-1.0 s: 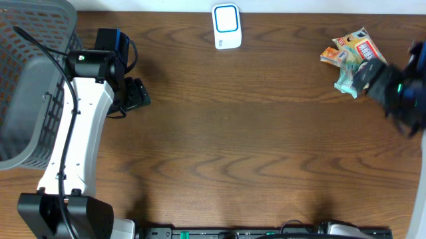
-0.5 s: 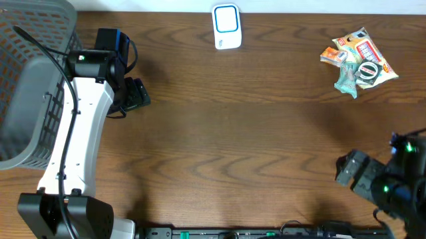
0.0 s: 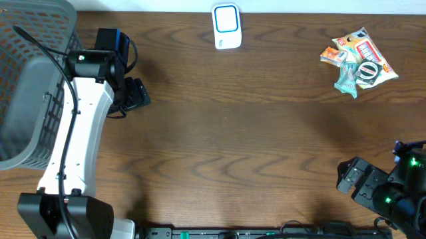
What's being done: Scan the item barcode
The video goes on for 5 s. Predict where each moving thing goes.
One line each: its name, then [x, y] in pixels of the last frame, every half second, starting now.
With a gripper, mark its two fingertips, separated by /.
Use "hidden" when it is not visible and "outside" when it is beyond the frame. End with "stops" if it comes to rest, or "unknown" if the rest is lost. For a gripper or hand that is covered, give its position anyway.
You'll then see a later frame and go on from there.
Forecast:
robot's left gripper: [101, 114]/[136, 102] [101, 114]/[136, 102] [101, 114]/[136, 102] [101, 114]/[136, 102] [101, 114]/[136, 102] [101, 114]/[136, 102] [101, 114]/[136, 102] [101, 114]/[136, 102] [101, 114]/[136, 102] [99, 115]/[134, 102] [106, 129]/[141, 120]
robot's right gripper: [342, 166]/[381, 188] [336, 148]/[374, 166] [318, 138]/[353, 145] [311, 133]/[345, 133] [311, 134]/[344, 136] [312, 134]/[346, 136] stops

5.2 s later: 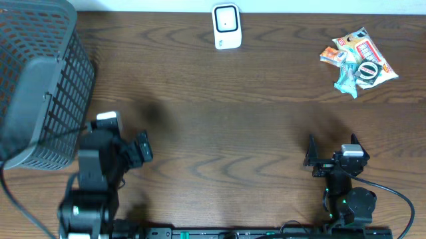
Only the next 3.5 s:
robot's left gripper: [108, 138]/[143, 132] [117, 145]/[151, 144] [119, 135]/[152, 136] [118, 135]/[152, 136] [114, 135]/[149, 136] stops

